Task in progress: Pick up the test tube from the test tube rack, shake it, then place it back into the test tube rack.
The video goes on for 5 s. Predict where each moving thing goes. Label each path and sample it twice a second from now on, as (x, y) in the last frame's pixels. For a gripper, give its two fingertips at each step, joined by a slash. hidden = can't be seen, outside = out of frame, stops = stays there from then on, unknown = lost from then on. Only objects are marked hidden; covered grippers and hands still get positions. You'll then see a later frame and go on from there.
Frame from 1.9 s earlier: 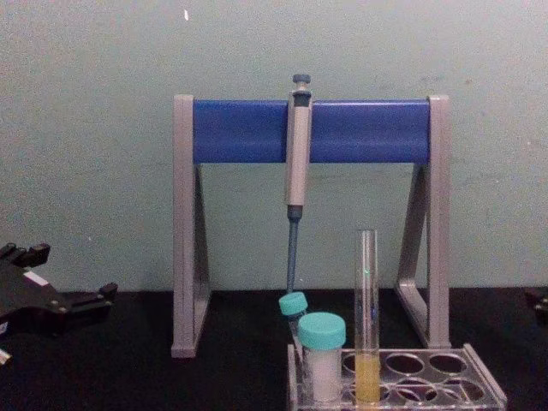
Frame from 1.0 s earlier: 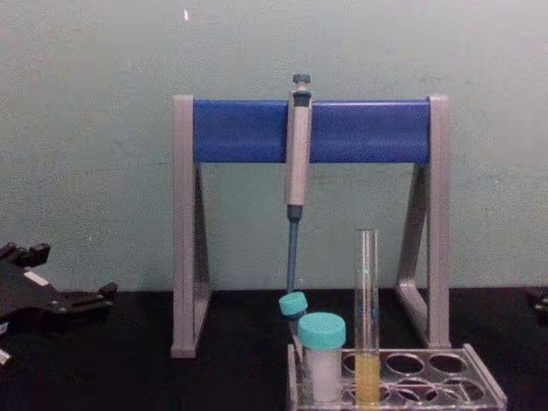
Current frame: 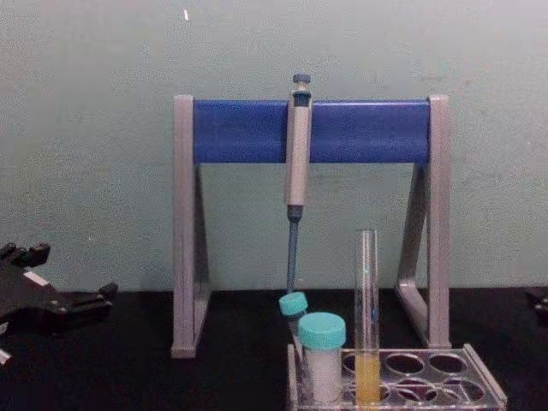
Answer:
robot's right gripper: (533, 294)/outside (533, 294)/outside (533, 294)/outside (533, 297)/outside (505, 294)/outside (437, 297)/(502, 270) (370, 315)/(429, 288) (339, 304)/(396, 282) (332, 292)/(388, 275) (325, 293)/(381, 277) (326, 292)/(380, 277)

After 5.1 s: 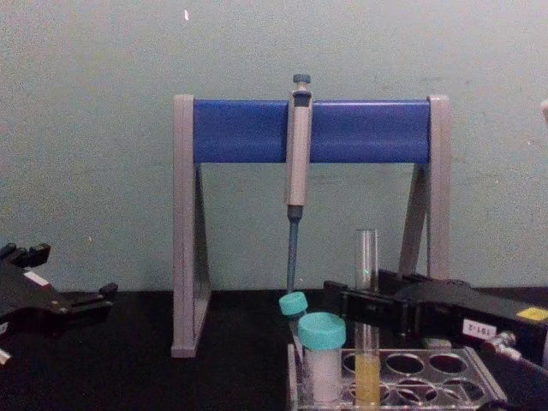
glass test tube with yellow liquid: (367, 339) (371, 339) (378, 339) (377, 335) (372, 323) (382, 279) (391, 234) (398, 211) (422, 222) (448, 232) (391, 225)
robot's right gripper: (328, 292)/(378, 277) (342, 287)/(367, 280) (349, 286)/(363, 282) (348, 281)/(362, 276) (335, 278)/(349, 271) (341, 235)/(355, 228) (358, 164)/(373, 159) (370, 157)/(384, 153) (405, 152)/(420, 148) (433, 173)/(448, 168) (361, 165)/(375, 161)

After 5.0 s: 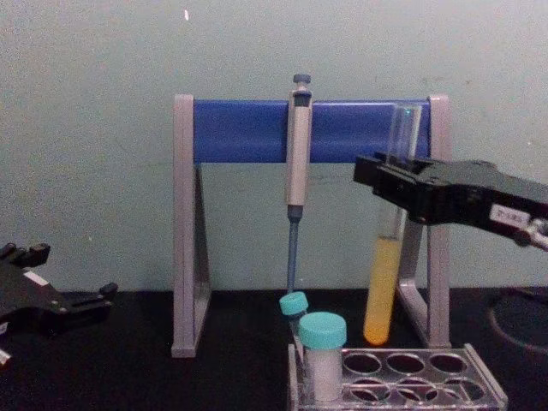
glass test tube with yellow liquid: (391, 225) (392, 202) (429, 199) (436, 234) (404, 223) (387, 210) (408, 211) (432, 213) (414, 231) (380, 207) (390, 200)
robot's right gripper: (361, 165)/(375, 161) (365, 147)/(380, 144) (403, 146)/(417, 142) (414, 174)/(428, 169) (351, 171)/(365, 166) (364, 152)/(379, 148) (381, 154)/(396, 150) (400, 162)/(415, 156) (393, 178)/(407, 172) (345, 147)/(360, 144) (369, 141)/(384, 139)

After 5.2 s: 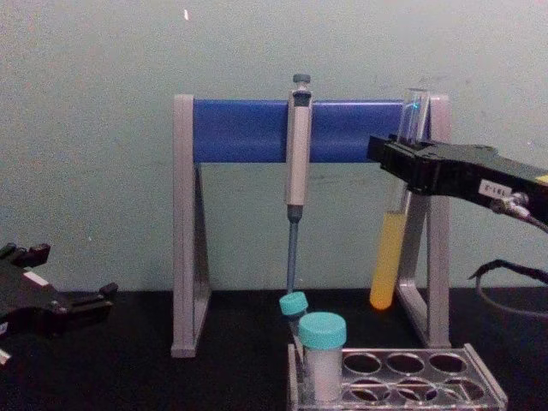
glass test tube with yellow liquid: (399, 199) (401, 202) (401, 204) (396, 223) (388, 254) (382, 281) (379, 300) (375, 320) (373, 333) (372, 339) (371, 338)
robot's right gripper: (375, 144)/(390, 142) (378, 146)/(393, 144) (374, 141)/(388, 139) (368, 166)/(380, 161) (356, 205)/(368, 198) (351, 218)/(363, 211) (347, 240)/(359, 233) (341, 266)/(353, 259) (339, 282)/(352, 275) (340, 287)/(353, 280) (337, 289)/(354, 280)

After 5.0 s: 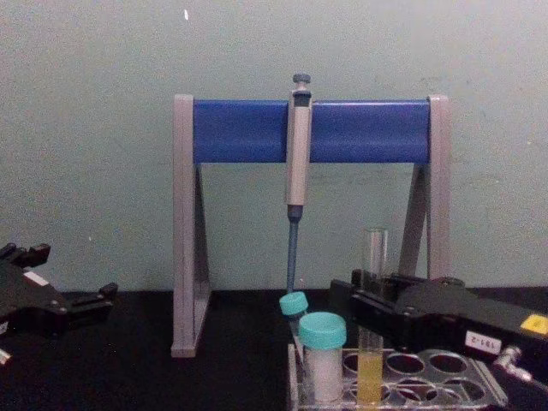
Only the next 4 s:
robot's right gripper: (337, 289)/(354, 280) (322, 295)/(364, 273) (318, 298)/(370, 271) (342, 224)/(397, 203) (470, 131)/(545, 114) (514, 282)/outside (504, 356)/outside stops

